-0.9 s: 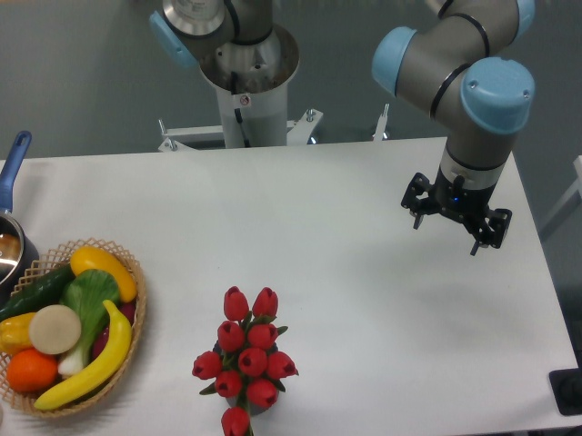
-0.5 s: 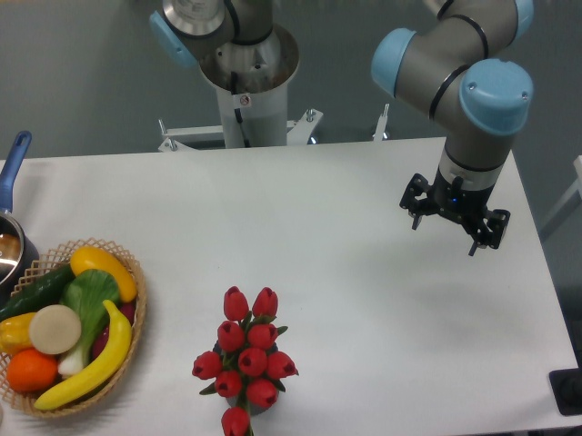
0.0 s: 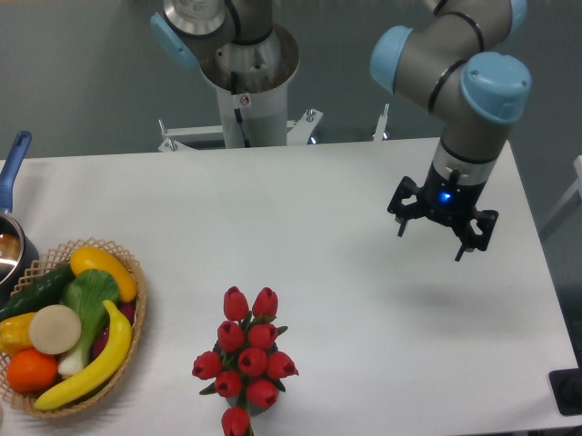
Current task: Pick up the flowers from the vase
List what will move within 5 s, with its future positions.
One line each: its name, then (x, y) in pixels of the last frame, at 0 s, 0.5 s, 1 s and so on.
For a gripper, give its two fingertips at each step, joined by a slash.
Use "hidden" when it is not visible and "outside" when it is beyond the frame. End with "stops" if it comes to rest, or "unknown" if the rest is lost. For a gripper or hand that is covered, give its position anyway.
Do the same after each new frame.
red tulip bouquet: (246, 356) (246, 356) (246, 356) (246, 356) (244, 356) (242, 355) (224, 351) (223, 350) (220, 341) (211, 316) (214, 291)
gripper: (454, 255)/(402, 232) (411, 279)/(358, 257) (339, 314)/(288, 278) (301, 328)/(255, 286) (300, 368)/(255, 322) (262, 380)/(222, 331) (228, 376)/(208, 350) (225, 365)/(224, 364) (219, 353)/(218, 352) (208, 329)/(207, 328) (204, 316)/(202, 315)

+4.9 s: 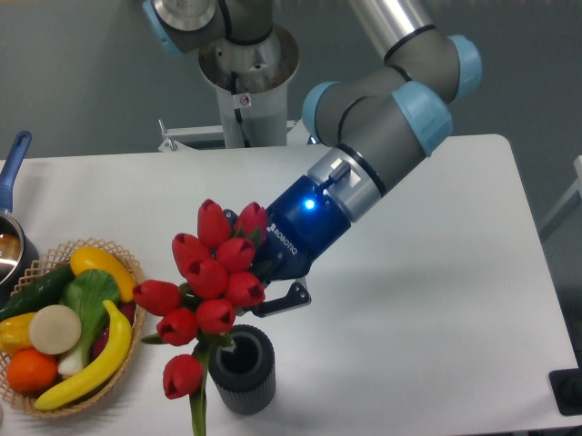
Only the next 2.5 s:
red tulip bouquet: (206, 292) (276, 287) (346, 282) (433, 295) (458, 300) (461, 296)
gripper: (205, 319)/(203, 317) (200, 294)/(198, 292) (332, 310)/(329, 308) (433, 315)/(433, 315) (458, 282)/(458, 282) (463, 272)/(463, 272)

